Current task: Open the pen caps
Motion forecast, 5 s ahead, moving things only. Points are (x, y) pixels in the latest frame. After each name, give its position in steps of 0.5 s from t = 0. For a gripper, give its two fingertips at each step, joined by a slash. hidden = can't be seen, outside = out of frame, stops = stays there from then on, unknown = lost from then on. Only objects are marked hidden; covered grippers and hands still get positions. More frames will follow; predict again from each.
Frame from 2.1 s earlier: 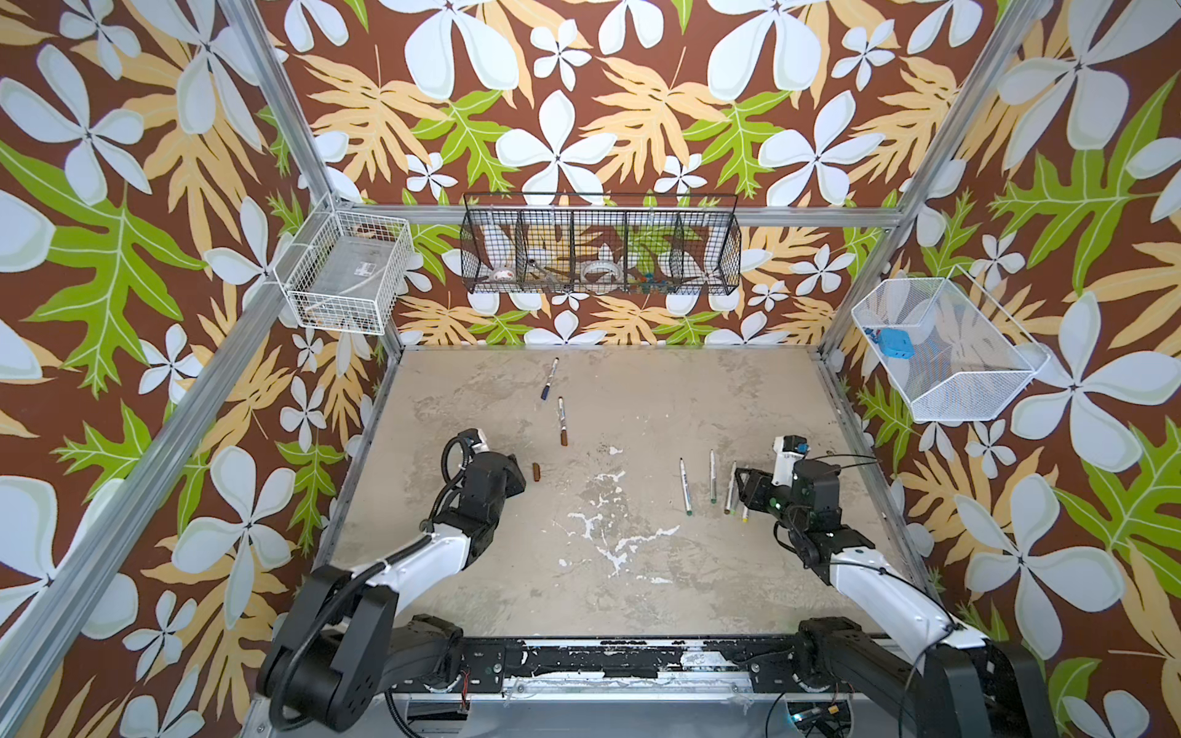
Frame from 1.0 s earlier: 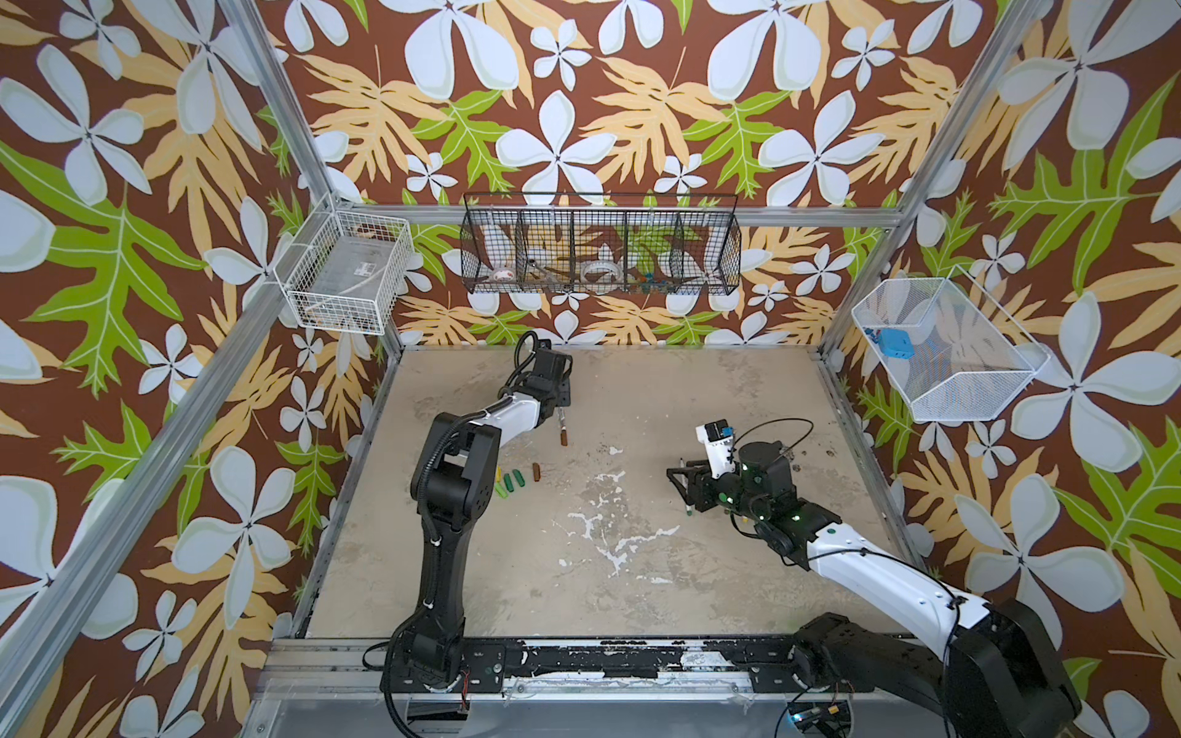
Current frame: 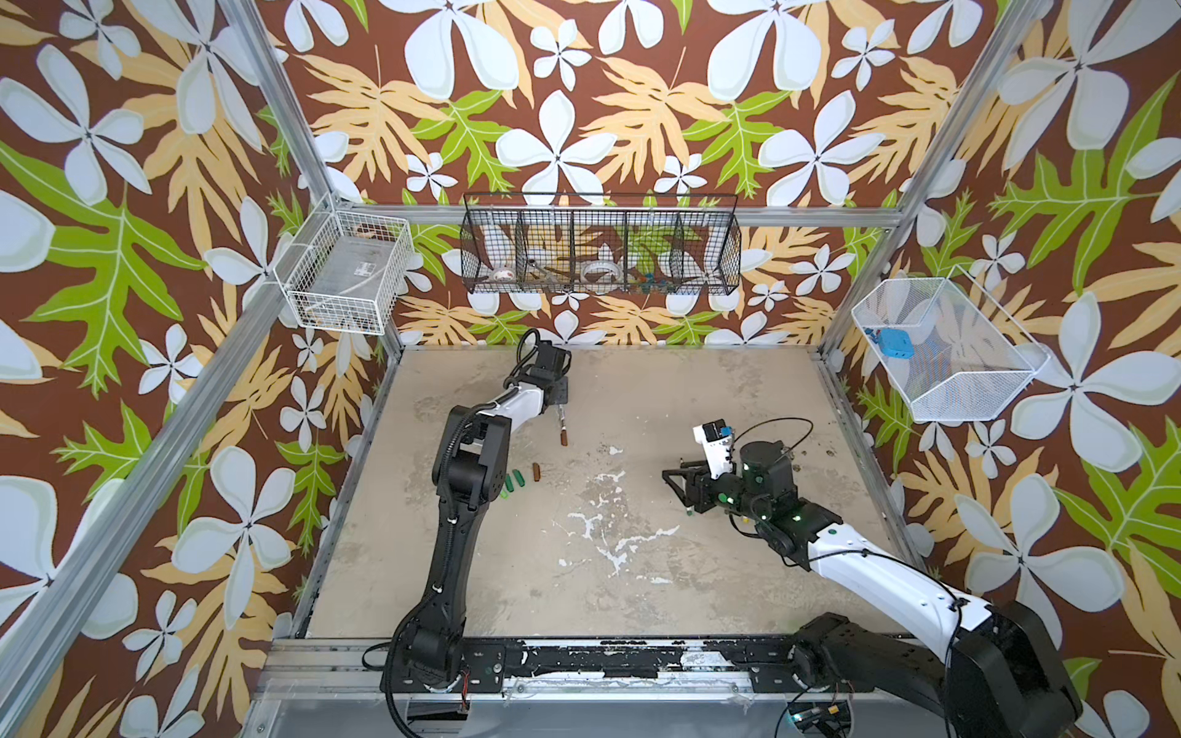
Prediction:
white pen body: hidden hidden (583, 400) (610, 429) (640, 458) (631, 461) (634, 471) (641, 484) (642, 493) (645, 490) (659, 457)
robot's left gripper: (546, 389)/(554, 389) (546, 394)/(549, 394) (564, 412)/(568, 412) (595, 462)/(599, 463) (623, 482)/(626, 484) (613, 485)/(616, 488) (612, 491)/(615, 495) (619, 499)/(621, 503) (623, 507)/(625, 511) (623, 508)/(626, 513) (600, 455)/(624, 474)
robot's right gripper: (663, 474)/(680, 467) (665, 472)/(682, 465) (672, 473)/(689, 463) (667, 493)/(685, 473) (651, 491)/(674, 467) (668, 451)/(695, 435) (659, 475)/(678, 467) (653, 480)/(664, 475) (652, 482)/(659, 480) (653, 484)/(654, 483) (673, 448)/(675, 447)

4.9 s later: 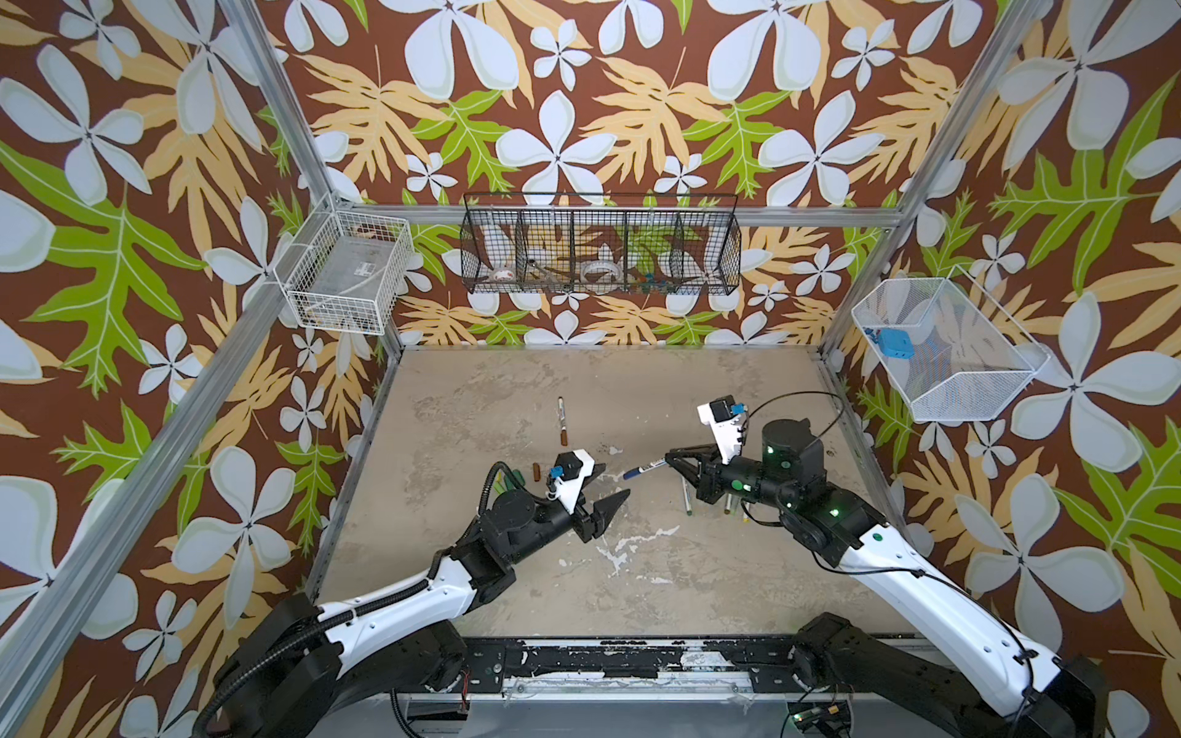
white pen body: (659, 463) (661, 434) (665, 429) (657, 435) (648, 439) (629, 441) (611, 463) (611, 489) (616, 503) stops
blue pen cap: (631, 472) (629, 417) (636, 401) (626, 405) (614, 402) (597, 409) (590, 440) (596, 471) (604, 486) stops
robot's left gripper: (606, 468)/(628, 491) (586, 407)/(607, 405) (620, 417)/(631, 410) (633, 419)/(636, 411) (635, 411)/(635, 409) (606, 397)/(607, 398) (606, 444)/(608, 446) (611, 475)/(613, 478) (622, 493)/(623, 497) (619, 487)/(625, 502) (612, 483)/(618, 494)
robot's right gripper: (667, 457)/(668, 456) (669, 441)/(671, 439) (679, 439)/(681, 436) (666, 451)/(668, 448) (656, 454)/(659, 451) (654, 458)/(681, 420) (628, 475)/(646, 447) (621, 501)/(632, 480) (619, 516)/(625, 497) (616, 516)/(616, 514) (615, 521)/(615, 519)

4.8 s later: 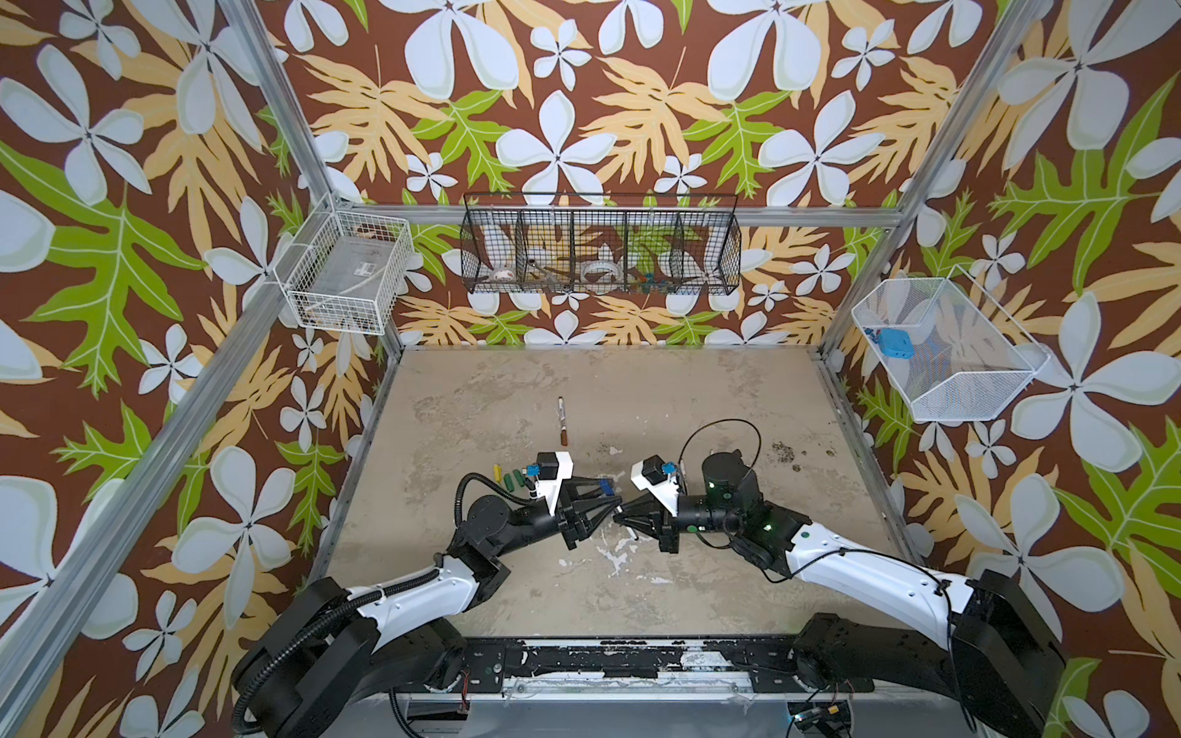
white pen body: (618, 500) (619, 505) (620, 510) (618, 512) (614, 508) (610, 509) (611, 514) (614, 520) (622, 516) (642, 489) (656, 484)
blue pen cap: (607, 483) (608, 489) (609, 493) (609, 494) (605, 490) (599, 490) (594, 487) (587, 478) (570, 465) hidden hidden
robot's left gripper: (613, 483)/(620, 499) (617, 491)/(619, 495) (619, 493)/(620, 498) (620, 494)/(622, 499) (612, 486)/(614, 490) (605, 484)/(607, 488) (606, 493)/(608, 497) (597, 480)/(600, 484) (576, 462)/(580, 464) (540, 449)/(544, 448) (533, 463)/(538, 461)
robot's right gripper: (614, 518)/(615, 516) (614, 523)/(614, 521) (615, 534)/(617, 513) (609, 525)/(610, 516) (604, 514)/(605, 512) (601, 512)/(601, 510) (601, 524)/(601, 522) (603, 543)/(603, 541) (615, 524)/(615, 522) (637, 485)/(638, 484) (650, 484)/(652, 483)

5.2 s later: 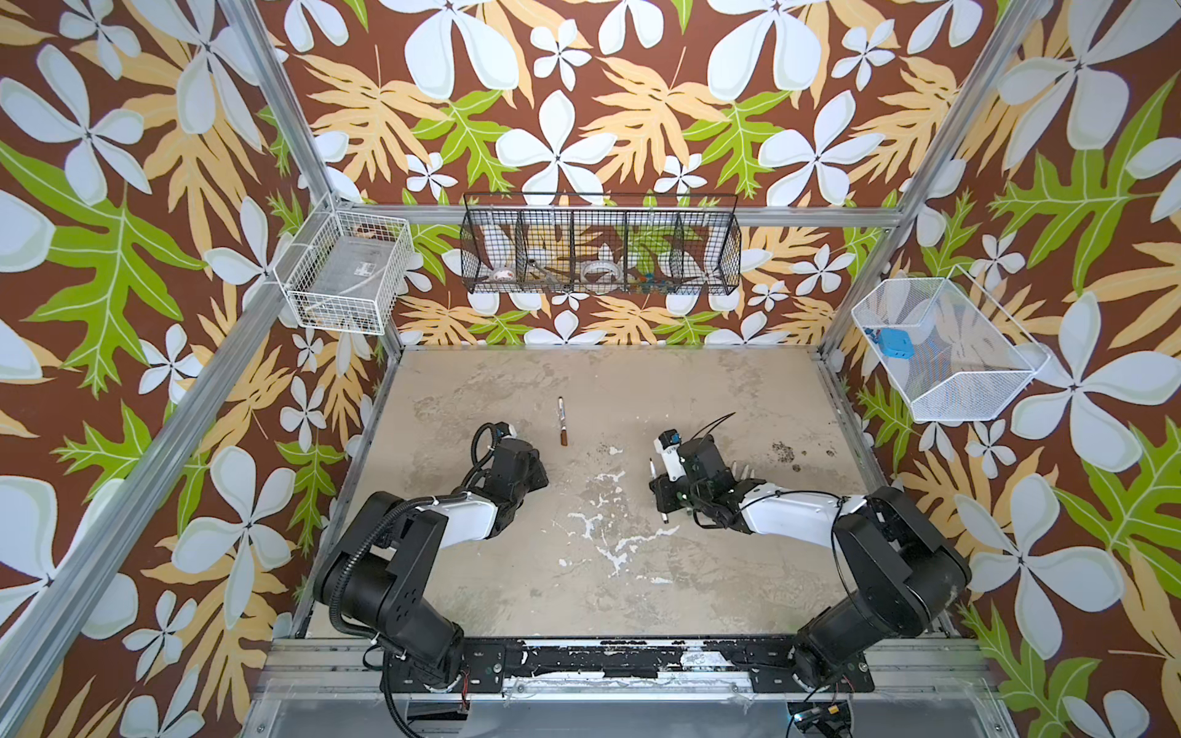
white pen body: (561, 415) (561, 415) (561, 415) (561, 415) (561, 415) hidden hidden hidden (574, 439) (600, 473) (616, 490)
robot's left gripper: (530, 464)/(534, 462) (527, 468)/(531, 466) (526, 465)/(531, 463) (521, 462)/(535, 458) (551, 427)/(572, 425) (561, 421)/(577, 419) (560, 426)/(568, 425) (558, 435)/(561, 435) (559, 453)/(563, 454) (587, 492)/(590, 496) (599, 504)/(602, 508)
robot's right gripper: (653, 486)/(654, 485) (657, 488)/(660, 487) (657, 486)/(666, 485) (663, 476)/(672, 473) (663, 472)/(673, 469) (654, 472)/(664, 469) (654, 473)/(663, 470) (655, 472)/(664, 468) (650, 468)/(660, 463) (649, 481)/(656, 474) (637, 488)/(644, 483)

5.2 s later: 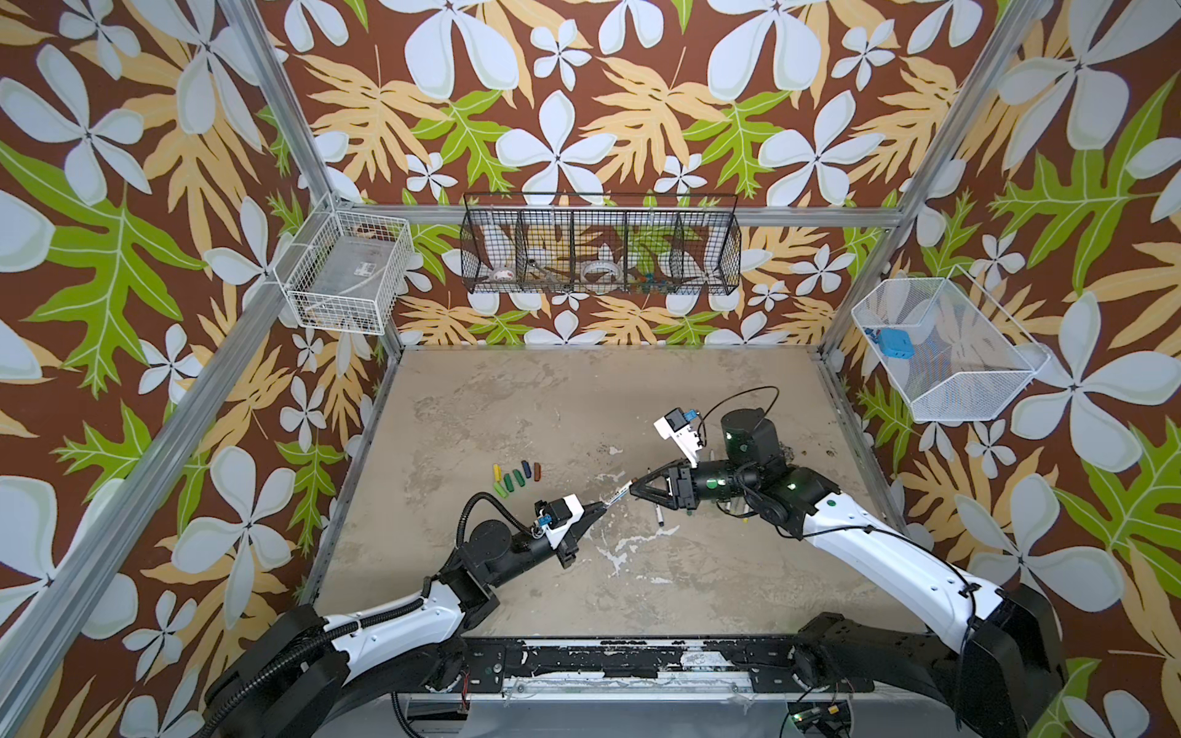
white pen body: (620, 494) (622, 496) (631, 490) (656, 471) (668, 469) (663, 473) (664, 476) (656, 484) (636, 476) (614, 477) (616, 501)
brown pen cap: hidden hidden hidden (626, 471) (637, 452) (633, 450) (632, 452) (622, 459) (604, 453) (592, 460) (600, 487)
robot's left gripper: (602, 506)/(605, 510) (605, 508)/(607, 512) (599, 497)/(609, 514) (560, 457)/(581, 466) (598, 443)/(607, 444) (619, 455)/(627, 449) (631, 465)/(633, 457) (633, 455)/(633, 452) (610, 439)/(610, 439) (597, 455)/(600, 457) (606, 490)/(609, 494)
robot's right gripper: (631, 490)/(636, 486) (621, 491)/(624, 489) (627, 490)/(628, 489) (667, 461)/(668, 460) (674, 474)/(675, 473) (676, 481)/(677, 479) (672, 486)/(673, 484) (667, 491)/(668, 490) (649, 495)/(670, 464) (629, 491)/(650, 464) (609, 513)/(622, 490)

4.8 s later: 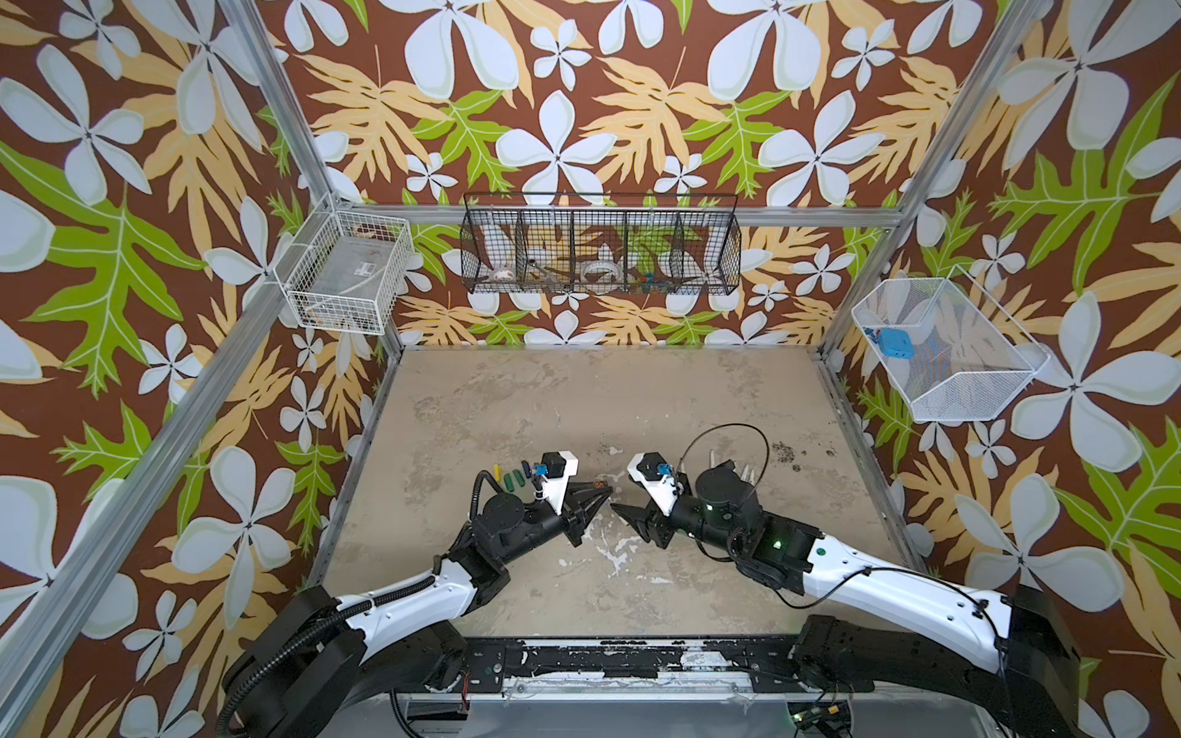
white pen body: (616, 498) (614, 506) (616, 507) (618, 509) (620, 511) (617, 508) (621, 503) (625, 499) (646, 476) (670, 476) (692, 483)
brown pen cap: (602, 485) (598, 491) (600, 492) (603, 494) (605, 496) (603, 494) (599, 486) (592, 482) (580, 471) hidden hidden
robot's left gripper: (608, 485)/(611, 488) (605, 490)/(607, 494) (611, 496)/(614, 500) (614, 500)/(616, 504) (613, 497)/(615, 501) (609, 489)/(611, 492) (604, 483)/(606, 486) (599, 482)/(602, 485) (585, 469)/(588, 471) (554, 461)/(558, 461) (540, 468)/(544, 467)
robot's right gripper: (612, 505)/(629, 480) (612, 516)/(623, 496) (611, 518)/(618, 502) (608, 520)/(612, 510) (609, 519)/(609, 518) (609, 509)/(610, 507) (615, 511)/(616, 509) (620, 508)/(620, 507) (638, 484)/(639, 483) (693, 467)/(695, 467) (700, 479)/(701, 479)

